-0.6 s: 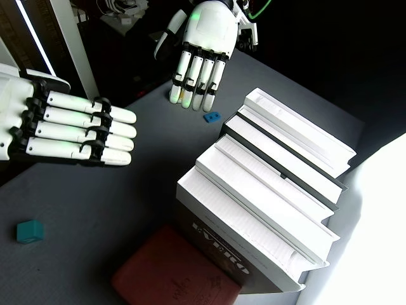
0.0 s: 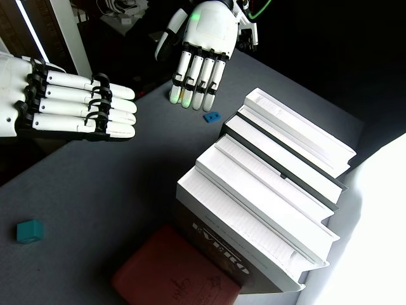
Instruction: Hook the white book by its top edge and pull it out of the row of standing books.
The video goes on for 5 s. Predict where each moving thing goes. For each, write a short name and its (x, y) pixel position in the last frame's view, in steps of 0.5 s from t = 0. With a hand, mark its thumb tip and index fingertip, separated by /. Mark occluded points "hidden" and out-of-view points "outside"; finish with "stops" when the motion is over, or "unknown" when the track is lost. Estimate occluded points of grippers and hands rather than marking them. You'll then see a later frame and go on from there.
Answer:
white hardcover book: (249, 220) (249, 220) (249, 220) (249, 220) (249, 220) (249, 220) (248, 220) (248, 220) (240, 212) (227, 202) (215, 192)
left robot hand: (66, 74)/(134, 95) (72, 72)/(145, 84) (79, 70)/(157, 73) (83, 75)/(165, 77) (106, 106)/(185, 117) (152, 123)/(221, 142) (161, 132)/(229, 151) (159, 135)/(227, 155) (137, 124)/(208, 141) (119, 113)/(186, 129) (104, 104)/(166, 118)
right robot hand: (157, 58)/(173, 103) (157, 59)/(174, 103) (157, 59)/(174, 103) (159, 61)/(177, 104) (159, 61)/(178, 105) (160, 60)/(179, 105) (162, 59)/(182, 104) (164, 60)/(184, 104) (165, 60)/(185, 104) (167, 61)/(187, 104) (170, 61)/(191, 104)

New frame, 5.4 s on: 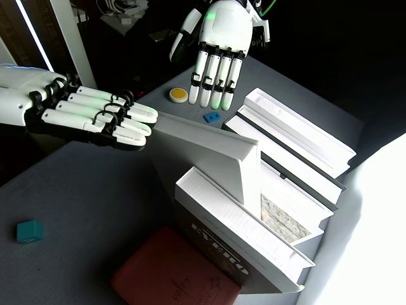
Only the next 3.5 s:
white hardcover book: (209, 187) (200, 183) (193, 181) (185, 181) (178, 183) (175, 187) stops
left robot hand: (95, 100)/(157, 114) (87, 95)/(148, 109) (83, 99)/(142, 112) (81, 113)/(134, 128) (86, 127)/(126, 148) (79, 126)/(119, 146) (69, 113)/(108, 128) (51, 111)/(92, 134)

